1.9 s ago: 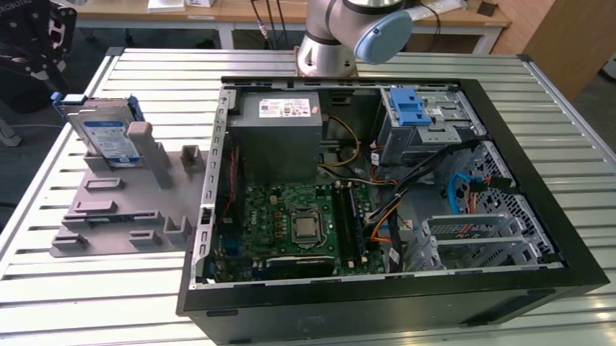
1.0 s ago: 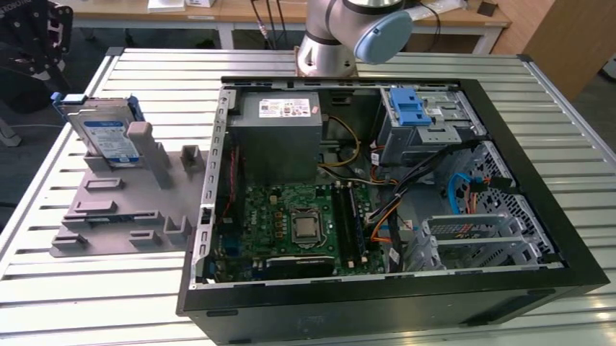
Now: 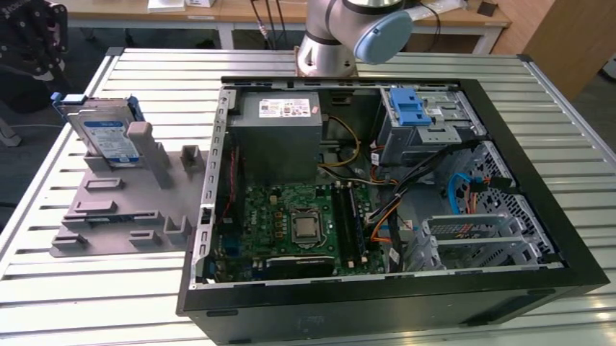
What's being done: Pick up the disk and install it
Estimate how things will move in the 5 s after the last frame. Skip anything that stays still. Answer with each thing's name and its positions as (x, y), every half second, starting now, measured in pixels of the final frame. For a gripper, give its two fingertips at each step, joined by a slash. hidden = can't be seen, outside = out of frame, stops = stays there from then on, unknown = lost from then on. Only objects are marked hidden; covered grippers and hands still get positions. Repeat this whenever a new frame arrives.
gripper: (66, 95)/(66, 96) (70, 95)/(69, 96) (70, 95)/(70, 96) (70, 95)/(70, 95) (70, 96)/(70, 96) (73, 95)/(69, 99) (77, 91)/(65, 104) (79, 87)/(60, 108) (81, 88)/(64, 109) (83, 91)/(66, 113) (83, 93)/(67, 114)

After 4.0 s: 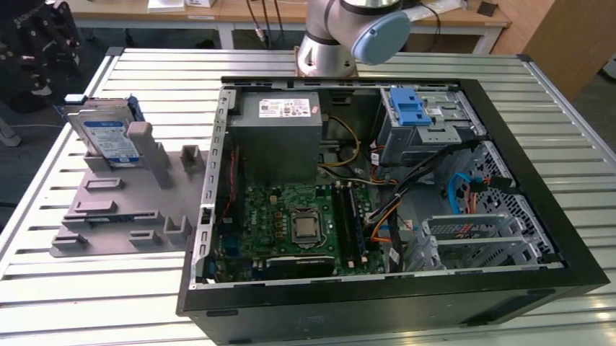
gripper: (81, 88)/(64, 109) (83, 91)/(66, 113) (83, 93)/(67, 114) (82, 93)/(66, 114) (81, 93)/(66, 115) (81, 94)/(66, 115) (82, 95)/(67, 116) (82, 98)/(68, 119) (84, 100)/(70, 122) stops

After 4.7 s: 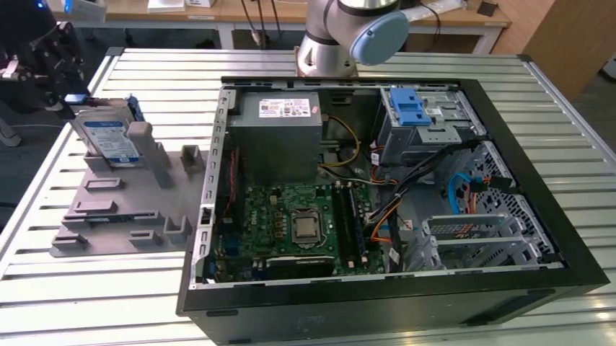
gripper: (86, 101)/(73, 123) (88, 104)/(75, 126) (90, 108)/(77, 129) (90, 109)/(78, 130) (91, 109)/(78, 131) (91, 110)/(79, 131) (91, 112)/(81, 130) (92, 113)/(82, 131) stops

